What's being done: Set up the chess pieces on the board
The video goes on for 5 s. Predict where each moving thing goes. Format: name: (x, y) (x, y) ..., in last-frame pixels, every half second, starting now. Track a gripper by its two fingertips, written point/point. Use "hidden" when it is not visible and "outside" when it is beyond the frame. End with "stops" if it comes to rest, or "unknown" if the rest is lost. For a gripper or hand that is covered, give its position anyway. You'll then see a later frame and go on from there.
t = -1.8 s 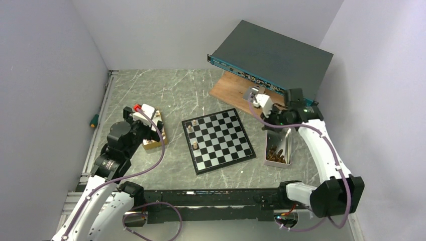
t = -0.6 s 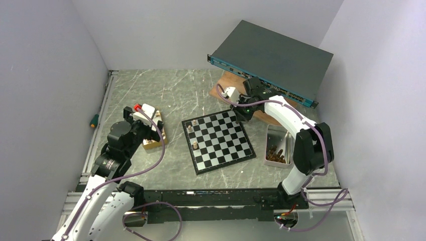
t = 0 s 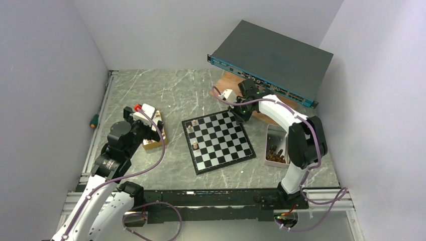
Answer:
robot's right gripper: (238, 121)/(238, 121) (235, 120)/(236, 120) (236, 122)/(236, 121) (236, 122)/(236, 121) (235, 122)/(236, 121) (235, 121)/(236, 120) (235, 121)/(236, 120) (235, 122)/(236, 120) (234, 125)/(237, 119) (238, 125)/(243, 114) (263, 133)/(271, 123)

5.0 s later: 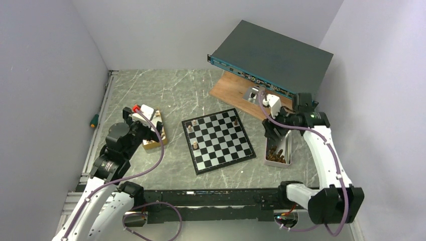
dark brown chess piece: hidden hidden hidden hidden hidden hidden hidden (249, 139) (240, 133) stops
robot's right gripper: (265, 135)/(273, 124) (279, 148)/(287, 143) (280, 150)/(285, 147) (280, 150)/(283, 148) (281, 150)/(282, 149) (284, 142)/(285, 142) (275, 138)/(275, 137) (247, 137)/(247, 137) (240, 131)/(240, 130) stops

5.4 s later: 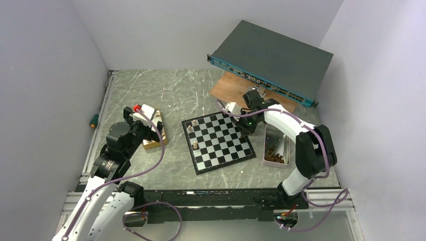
robot's left gripper: (142, 113)/(163, 122) (142, 113)/(163, 122) (142, 113)/(163, 122) (142, 113)/(163, 122) (142, 113)/(163, 122) (142, 113)/(163, 122) (142, 113)/(163, 122) (143, 113)/(163, 122) (149, 114)/(168, 121) (152, 106)/(172, 113) (159, 107)/(177, 117)
robot's right gripper: (243, 134)/(243, 133) (243, 134)/(243, 134) (243, 136)/(243, 135) (243, 136)/(243, 136) (242, 137)/(243, 136) (241, 140)/(243, 135) (238, 143)/(242, 133) (239, 137)/(243, 125) (240, 134)/(243, 122) (241, 135)/(243, 122) (249, 131)/(253, 117)

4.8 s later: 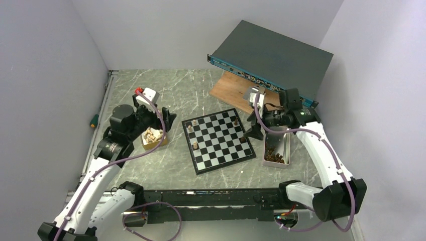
dark brown chess piece: hidden hidden hidden hidden hidden hidden hidden (271, 152) (269, 151) (261, 151) (250, 152)
robot's left gripper: (157, 105)/(176, 114) (158, 116)/(175, 126) stops
robot's right gripper: (244, 134)/(247, 120) (255, 138)/(261, 123) (267, 143)/(274, 132) (275, 148)/(279, 137) (275, 151)/(277, 140) (275, 149)/(275, 143) (274, 149)/(274, 144) (274, 148)/(274, 146) (276, 143)/(276, 141) (271, 137)/(271, 135) (251, 150)/(251, 148)

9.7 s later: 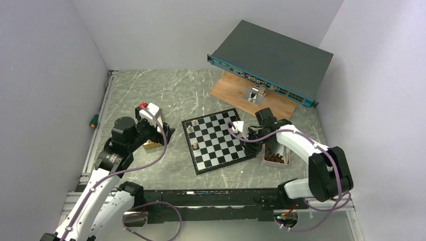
robot's right gripper: (245, 152)/(245, 147) (245, 151)/(246, 148) (246, 151)/(247, 149) (246, 151)/(247, 149) (247, 151)/(247, 149) (247, 153)/(247, 146) (259, 143)/(261, 135) (275, 145)/(279, 138) (274, 147)/(276, 142) (271, 147)/(272, 143) (270, 147)/(272, 144)

